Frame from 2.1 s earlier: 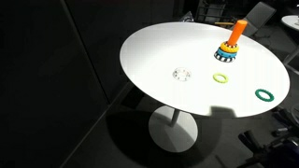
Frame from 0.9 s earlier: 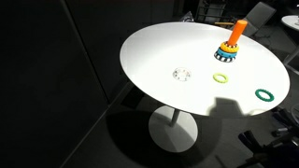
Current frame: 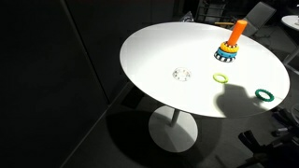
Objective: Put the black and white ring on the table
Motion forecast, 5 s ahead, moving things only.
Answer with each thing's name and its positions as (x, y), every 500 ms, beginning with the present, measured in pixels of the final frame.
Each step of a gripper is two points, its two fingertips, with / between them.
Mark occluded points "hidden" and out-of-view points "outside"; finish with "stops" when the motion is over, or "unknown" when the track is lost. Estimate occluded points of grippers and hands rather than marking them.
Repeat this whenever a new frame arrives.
gripper: outside outside outside outside outside/(289, 20) (297, 25)/(277, 26) (290, 31)/(269, 32) (283, 30)/(262, 31) (273, 30)/(254, 32) (264, 30)/(247, 31) (257, 29)/(241, 32)

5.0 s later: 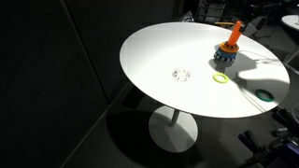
gripper: (257, 29)/(241, 32) (251, 33)/(236, 35) (249, 32)/(235, 35) (248, 32)/(233, 36) (247, 33)/(233, 37) (245, 36)/(231, 40) (247, 37)/(233, 42) (246, 39)/(231, 43) (242, 39)/(228, 44) (239, 40)/(226, 44) (239, 42)/(225, 47)

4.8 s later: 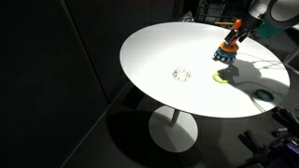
black and white ring: (230, 45) (229, 43) (227, 41) stops
gripper: (239, 41)/(225, 46) (236, 43)/(226, 47) (232, 44)/(231, 45) (237, 40)/(230, 42) (243, 34)/(229, 39) (242, 36)/(228, 41) (239, 38)/(224, 42) (241, 40)/(227, 43) (243, 41)/(229, 45) (242, 39)/(228, 43) (238, 37)/(225, 41)

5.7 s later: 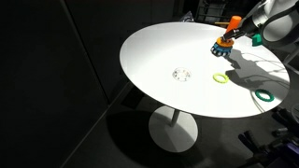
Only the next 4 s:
black and white ring: (226, 39) (226, 38) (228, 34) (232, 26) (233, 19) (234, 13) (241, 31) (248, 57) (256, 82)
gripper: (234, 38)/(222, 40) (230, 37)/(221, 39) (233, 33)/(224, 35) (236, 24)/(227, 26) (240, 14)/(231, 16) (240, 9)/(230, 12) (236, 19)/(227, 22) (238, 35)/(231, 38) (244, 46)/(234, 50)

